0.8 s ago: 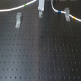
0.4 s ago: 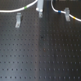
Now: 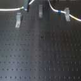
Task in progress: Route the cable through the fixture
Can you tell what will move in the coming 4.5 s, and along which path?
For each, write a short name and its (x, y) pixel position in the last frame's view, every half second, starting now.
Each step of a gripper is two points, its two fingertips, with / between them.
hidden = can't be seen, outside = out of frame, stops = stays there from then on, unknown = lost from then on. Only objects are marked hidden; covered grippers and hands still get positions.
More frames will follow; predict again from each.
robot gripper: outside outside outside (34, 2)/(37, 2) (35, 2)/(37, 2) (36, 3)/(38, 3) (37, 4)/(39, 4) (37, 5)/(40, 5) (37, 5)/(40, 5) (37, 6)/(40, 6)

